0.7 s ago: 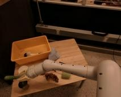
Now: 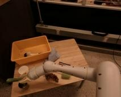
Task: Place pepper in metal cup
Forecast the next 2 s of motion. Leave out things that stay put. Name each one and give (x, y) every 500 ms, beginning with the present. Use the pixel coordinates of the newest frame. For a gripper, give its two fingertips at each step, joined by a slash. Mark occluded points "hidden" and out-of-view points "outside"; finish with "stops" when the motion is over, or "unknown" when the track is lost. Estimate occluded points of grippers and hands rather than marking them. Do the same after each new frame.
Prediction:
green pepper: (14, 80) (15, 80) (16, 80) (16, 80) (16, 81)
robot's right gripper: (19, 80)/(19, 79) (20, 80)/(20, 79) (20, 80)/(20, 79) (20, 83)/(20, 76) (21, 86)/(22, 73)

